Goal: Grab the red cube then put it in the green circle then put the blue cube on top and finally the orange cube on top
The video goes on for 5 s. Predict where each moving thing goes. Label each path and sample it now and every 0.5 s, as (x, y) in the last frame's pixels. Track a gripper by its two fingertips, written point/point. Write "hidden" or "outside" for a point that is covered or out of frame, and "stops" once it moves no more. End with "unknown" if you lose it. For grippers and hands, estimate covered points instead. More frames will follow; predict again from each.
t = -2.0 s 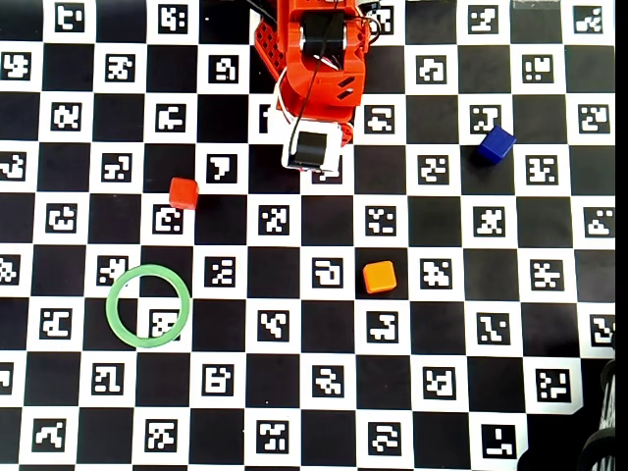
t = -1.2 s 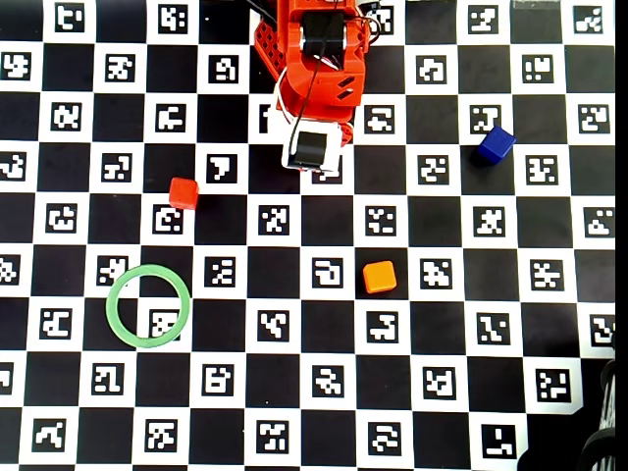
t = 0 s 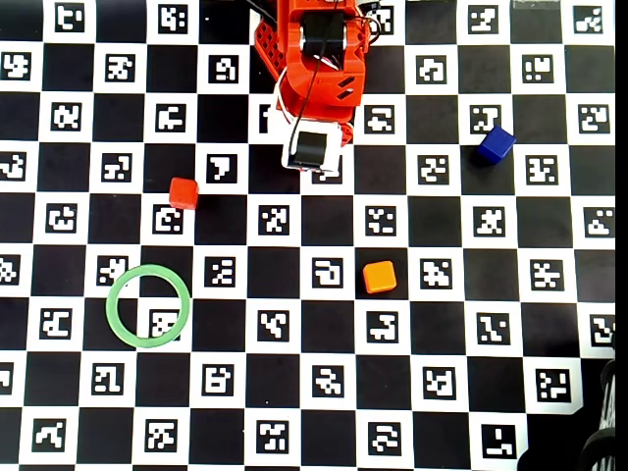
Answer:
red robot gripper: (320, 161)/(321, 155) (327, 161)/(328, 155) (318, 177)/(322, 169) (313, 181)/(311, 170) (270, 187)/(266, 157) (197, 213)/(198, 158) (185, 220)/(188, 163) (182, 226)/(184, 173) (180, 232)/(182, 178) stops

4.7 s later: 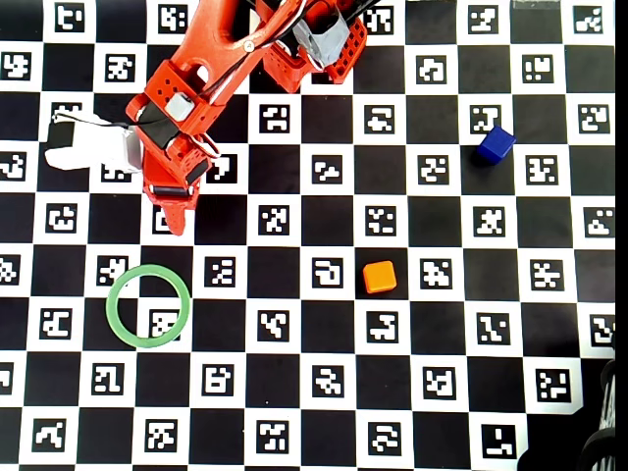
red cube: (184, 193) (184, 193) (184, 193) (178, 195) (172, 196) (161, 206) hidden hidden hidden hidden hidden
red robot gripper: (178, 234)/(182, 181) (176, 233)/(183, 181) (174, 233)/(183, 181) (170, 225)/(180, 183) (165, 216)/(175, 184) (153, 245)/(161, 210) (150, 283)/(154, 249) (145, 316)/(151, 282) (140, 327)/(146, 291) stops

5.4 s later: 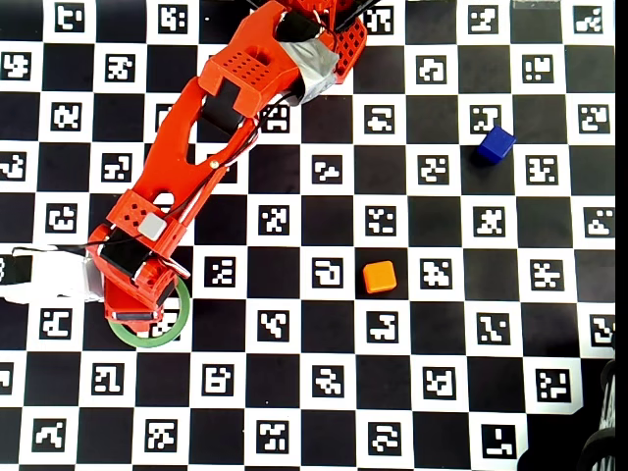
red robot gripper: (140, 330)/(145, 294) (139, 338)/(145, 293) (139, 349)/(146, 293) (151, 338)/(156, 283) (190, 310)/(199, 253) (230, 282)/(241, 222) (290, 250)/(302, 189) (415, 212)/(413, 153) (454, 192)/(452, 137) (493, 172)/(491, 121) (507, 163)/(507, 115)

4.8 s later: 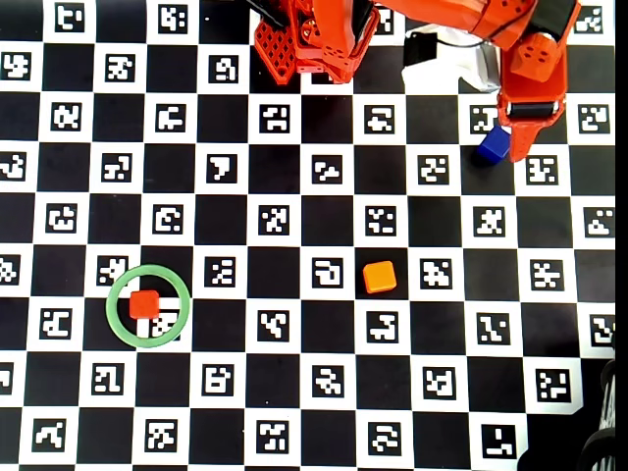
red robot gripper: (516, 160)/(514, 112) (499, 168)/(501, 120) (507, 176)/(508, 127) (504, 180)/(504, 131) (498, 182)/(502, 133) (491, 185)/(500, 135) (485, 184)/(499, 135) (495, 178)/(506, 131) (496, 181)/(504, 134) (497, 185)/(503, 137) (491, 187)/(498, 141)

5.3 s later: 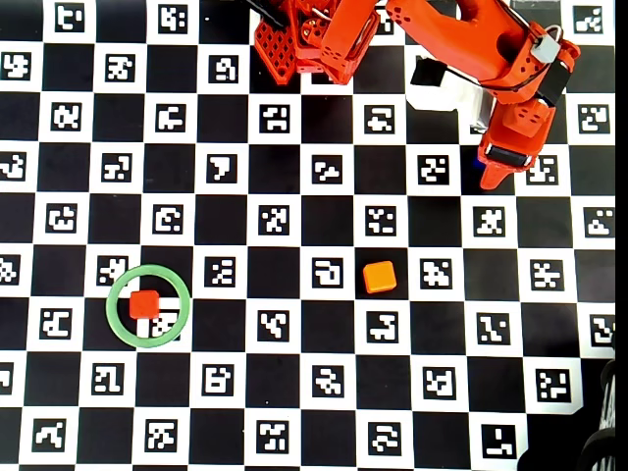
blue cube: (490, 154) (488, 158) (482, 151) (470, 176) (391, 240) hidden hidden hidden hidden hidden hidden
red robot gripper: (486, 187)/(496, 143) (488, 184)/(495, 146) (485, 175)/(491, 139) (478, 199)/(480, 164) (403, 269)/(401, 230) (299, 275)/(295, 234) (224, 287)/(223, 248) (179, 303)/(181, 265) (161, 315)/(163, 278) (154, 322)/(155, 285) (149, 324)/(150, 288)

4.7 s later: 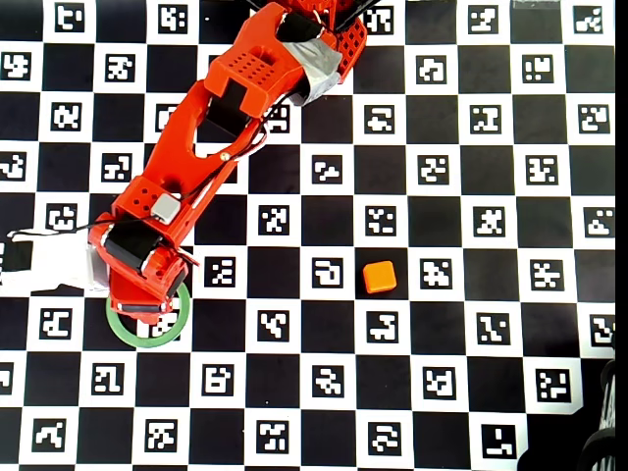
red robot gripper: (150, 323)/(151, 287) (148, 325)/(150, 289) (146, 328)/(148, 291) (143, 332)/(146, 292) (143, 333)/(146, 292) (143, 332)/(146, 293) (143, 332)/(147, 294) (144, 332)/(147, 294) (144, 333)/(147, 295) (150, 340)/(150, 296) (158, 353)/(155, 296)

